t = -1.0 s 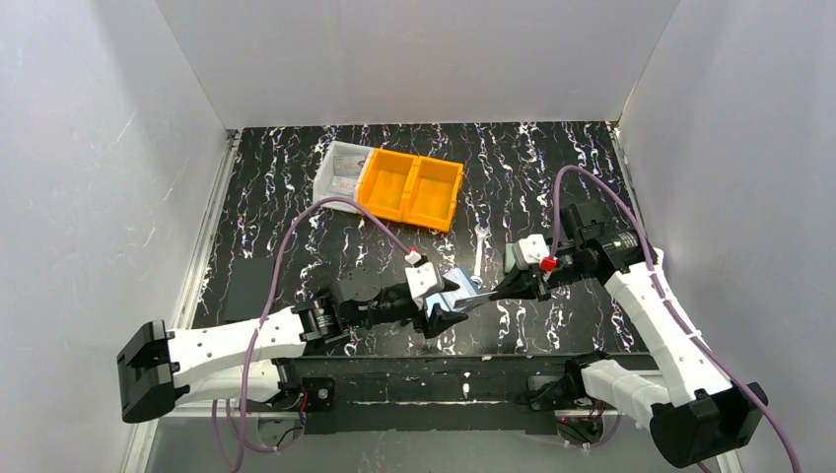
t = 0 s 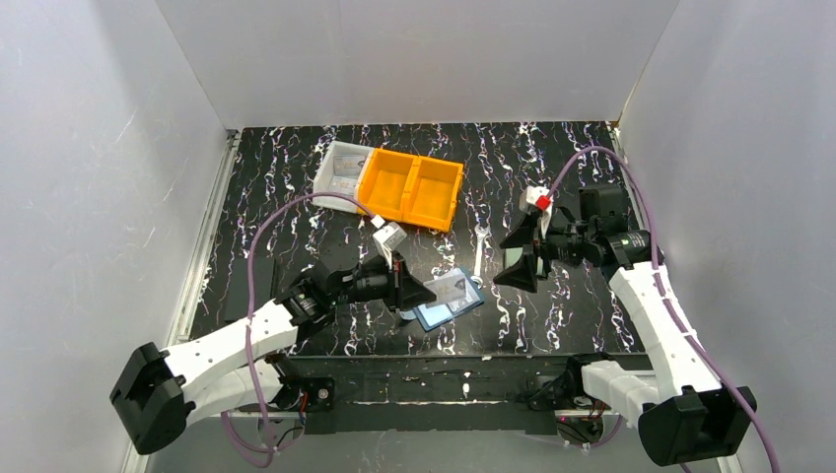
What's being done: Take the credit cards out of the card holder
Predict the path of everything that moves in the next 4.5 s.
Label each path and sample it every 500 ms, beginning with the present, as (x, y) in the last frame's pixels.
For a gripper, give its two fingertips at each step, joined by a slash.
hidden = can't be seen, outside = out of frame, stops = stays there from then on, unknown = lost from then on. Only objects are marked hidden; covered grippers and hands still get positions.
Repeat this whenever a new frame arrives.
pale grey credit card: (443, 291) (453, 315) (451, 315) (437, 295) (423, 276) (411, 277) stops
left gripper: (435, 299)/(435, 295) (447, 317)/(447, 312) (444, 315)/(445, 310) (430, 297)/(431, 292) (416, 278)/(418, 274) (389, 267)/(397, 260) (362, 273)/(380, 258) (345, 285)/(369, 263) (333, 284)/(356, 257) (320, 284)/(344, 252)
right gripper: (500, 244)/(494, 281) (508, 239)/(496, 271) (512, 236)/(498, 266) (512, 236)/(498, 266) (512, 236)/(498, 265) (513, 236)/(498, 266) (521, 232)/(504, 262) (532, 222)/(521, 251) (540, 209)/(542, 235) (549, 196)/(564, 220)

